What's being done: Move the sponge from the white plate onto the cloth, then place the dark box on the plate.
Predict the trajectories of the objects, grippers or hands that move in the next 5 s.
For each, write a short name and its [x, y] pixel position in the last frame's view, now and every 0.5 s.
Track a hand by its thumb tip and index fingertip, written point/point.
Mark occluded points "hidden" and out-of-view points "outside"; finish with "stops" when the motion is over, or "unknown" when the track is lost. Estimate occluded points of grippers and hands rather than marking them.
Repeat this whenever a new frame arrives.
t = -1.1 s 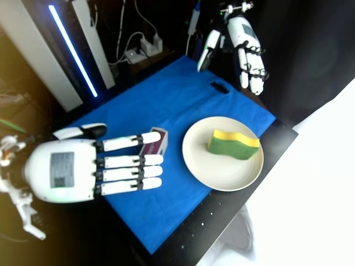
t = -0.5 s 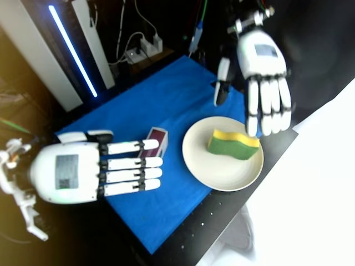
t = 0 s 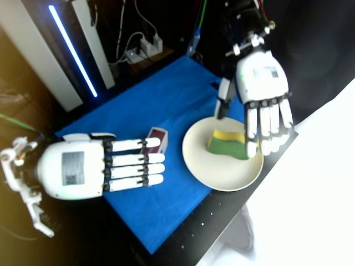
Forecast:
yellow and green sponge: [234, 145] [234, 145] [234, 139] [226, 113] [202, 81] [185, 87] [188, 95] [191, 100] [191, 100] hidden hidden
dark maroon box: [151, 156] [151, 156] [151, 156] [151, 156] [151, 156] [151, 156] [151, 156] [152, 153] [172, 131] [221, 90] [222, 112]
left robot hand: [115, 137]/[160, 142] [116, 139]/[160, 143] [117, 138]/[160, 142] [118, 135]/[161, 139] [118, 130]/[162, 133] [117, 131]/[164, 133] [122, 142]/[172, 142] [132, 152]/[172, 149] [156, 137]/[181, 137] [206, 96]/[233, 100] [188, 99]/[234, 106]
right robot hand: [219, 118]/[251, 156] [222, 130]/[252, 168] [229, 127]/[250, 153] [225, 100]/[238, 119] [201, 66]/[207, 84] [177, 71]/[188, 91] [168, 65]/[195, 89] [164, 59]/[197, 79] [164, 58]/[197, 76] [164, 53]/[195, 68] [165, 49]/[197, 64]

